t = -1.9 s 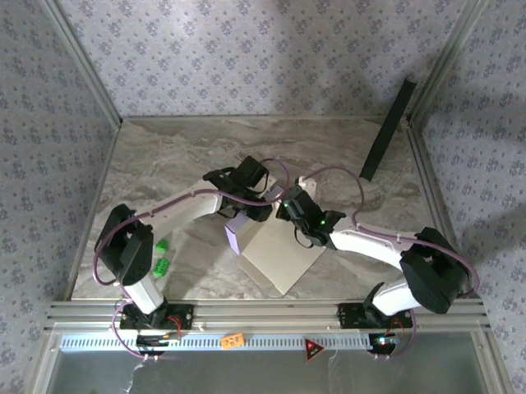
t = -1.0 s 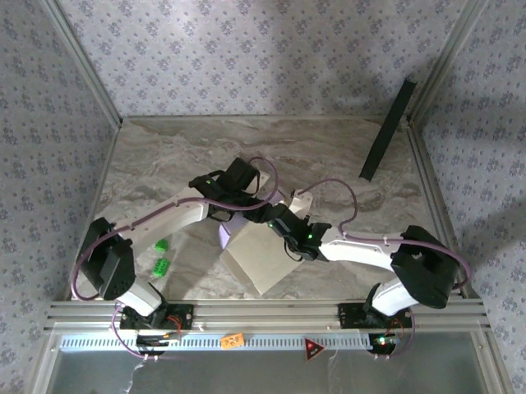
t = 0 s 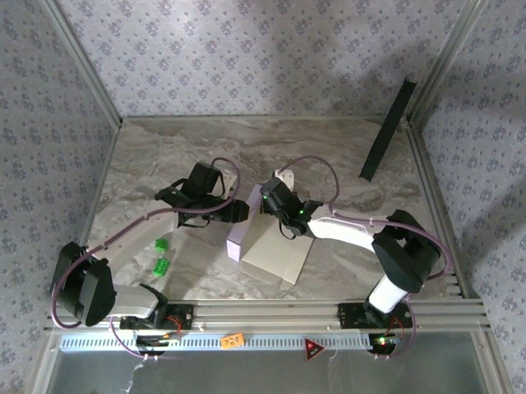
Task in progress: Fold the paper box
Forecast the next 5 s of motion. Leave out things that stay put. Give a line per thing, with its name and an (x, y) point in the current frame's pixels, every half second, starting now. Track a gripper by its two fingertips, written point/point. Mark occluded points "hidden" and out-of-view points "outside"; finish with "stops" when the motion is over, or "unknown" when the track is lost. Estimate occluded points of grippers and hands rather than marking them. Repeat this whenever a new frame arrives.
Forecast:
robot's left gripper: (237, 212)/(247, 213) (241, 212)/(249, 213) (241, 212)/(249, 212) (240, 186)/(257, 185) (250, 191)/(269, 190) (254, 194)/(270, 193) (254, 194)/(269, 194) (254, 197)/(268, 197) (254, 197)/(271, 198) (254, 183)/(274, 184) (255, 185)/(275, 187)
robot's right gripper: (271, 196)/(271, 196) (271, 199)/(271, 199) (271, 201)/(271, 201) (269, 203)/(270, 203) (269, 203)/(270, 203) (270, 203)/(271, 203) (269, 202)/(284, 200) (293, 207)/(308, 199) (281, 198)/(289, 189) (277, 203)/(282, 194) (275, 201)/(280, 194)

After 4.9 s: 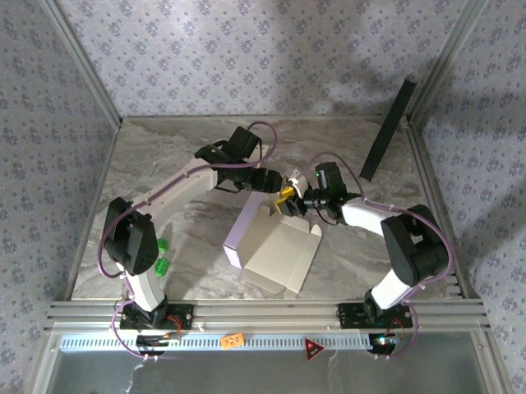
robot's left gripper: (257, 185)/(277, 187) (247, 189)/(268, 192) (247, 190)/(268, 192) (248, 190)/(268, 192) (247, 190)/(268, 192) (236, 189)/(256, 194) (240, 196)/(252, 198) (240, 197)/(250, 198) (246, 200)/(257, 202) (246, 197)/(262, 199) (248, 192)/(273, 194)
robot's right gripper: (275, 204)/(280, 196) (274, 199)/(278, 193) (267, 200)/(272, 193) (266, 203)/(273, 193) (267, 194)/(268, 193) (268, 193)/(268, 193) (268, 194)/(268, 194) (265, 206)/(266, 206) (269, 212)/(269, 211) stops

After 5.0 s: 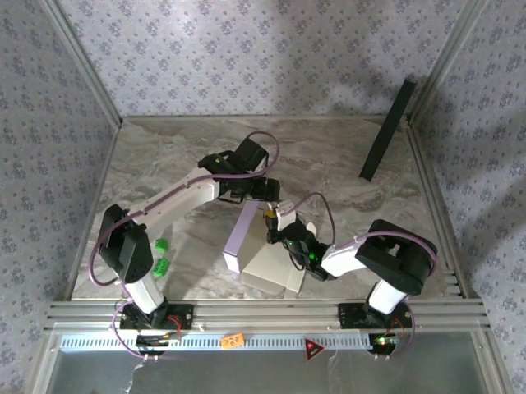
robot's left gripper: (249, 192)/(273, 194) (251, 195)/(270, 196) (249, 200)/(270, 202) (252, 200)/(269, 203) (253, 202)/(266, 204) (253, 202)/(265, 204) (253, 202)/(264, 205) (253, 202)/(266, 205) (246, 200)/(263, 203) (235, 200)/(259, 204) (242, 191)/(261, 194)
robot's right gripper: (269, 212)/(269, 212) (269, 212)/(269, 212) (269, 212)/(269, 212) (267, 217)/(270, 215) (277, 215)/(281, 212) (265, 215)/(271, 207) (258, 211)/(261, 206) (257, 208)/(259, 206) (261, 201)/(262, 200) (260, 202)/(263, 199) (259, 209)/(265, 203)

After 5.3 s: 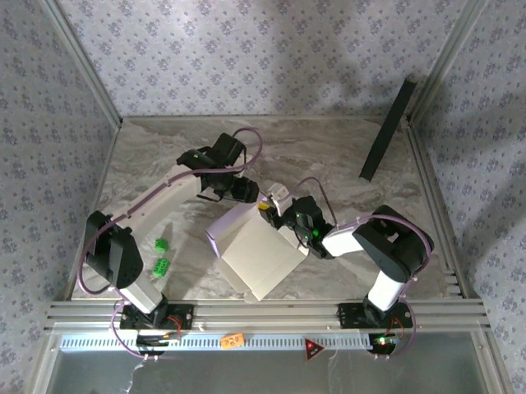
lavender paper box: (258, 247) (259, 243) (261, 241) (265, 241) (268, 238) (272, 228) (275, 219) (274, 227) (270, 232) stops
robot's left gripper: (239, 194)/(253, 197) (242, 198)/(251, 200) (243, 196)/(252, 197) (248, 201)/(257, 202) (246, 200)/(255, 201) (237, 194)/(252, 195) (205, 180)/(225, 179) (213, 210)/(229, 208) (222, 224)/(235, 222) (232, 221)/(245, 221) (239, 222)/(249, 224)
robot's right gripper: (260, 203)/(267, 197) (261, 193)/(261, 192) (261, 192)/(262, 191) (262, 204)/(269, 200) (263, 204)/(264, 204) (263, 204)/(263, 203) (277, 189)/(278, 188) (294, 214)/(294, 213) (281, 212)/(286, 204) (270, 177)/(280, 167) (282, 172)/(295, 163)

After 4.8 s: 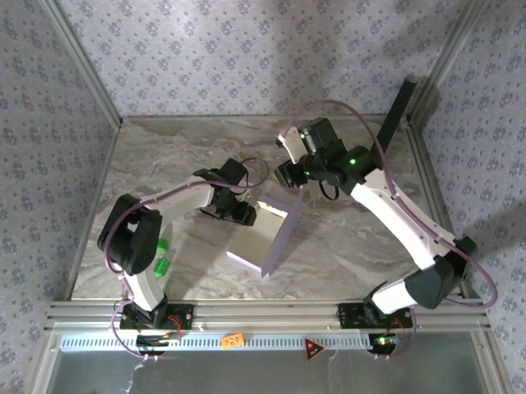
lavender paper box: (266, 233) (266, 233) (262, 230) (259, 223) (256, 215) (257, 217) (261, 220) (261, 216) (261, 216) (265, 216) (269, 216)
robot's left gripper: (238, 219)/(250, 222) (242, 223)/(248, 224) (241, 222)/(242, 222) (225, 220)/(230, 219) (223, 198)/(237, 194) (207, 180)/(223, 177) (208, 195)/(222, 192) (215, 211)/(227, 205) (222, 213)/(231, 208) (229, 215)/(237, 213) (232, 217)/(236, 217)
robot's right gripper: (279, 172)/(292, 163) (285, 173)/(298, 164) (290, 168)/(304, 160) (301, 172)/(315, 168) (278, 190)/(295, 186) (280, 210)/(282, 210) (291, 197)/(291, 197) (294, 195)/(294, 194) (292, 193)/(292, 193) stops

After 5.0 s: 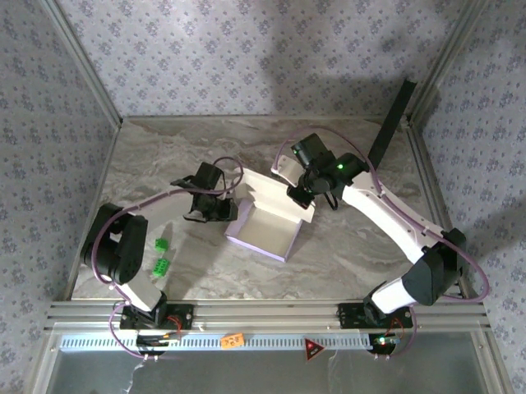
lavender paper box: (269, 216) (269, 218) (270, 219) (270, 221) (271, 223) (271, 225) (271, 225) (271, 223) (268, 215) (260, 215) (251, 218)
robot's left gripper: (232, 217)/(236, 217) (233, 220)/(237, 220) (233, 219)/(234, 219) (235, 217)/(237, 218) (228, 215)/(239, 219) (221, 203)/(236, 206) (235, 182)/(250, 190) (249, 188)/(256, 193) (250, 188)/(252, 189) (211, 187)/(224, 191) (210, 186)/(218, 189)
robot's right gripper: (292, 191)/(292, 191) (291, 193)/(291, 192) (292, 194)/(292, 194) (294, 195)/(294, 194) (288, 190)/(293, 185) (293, 184)/(307, 175) (313, 218)/(329, 213) (305, 240)/(317, 234) (308, 225)/(310, 225) (285, 199)/(287, 199) (284, 201)/(284, 200)

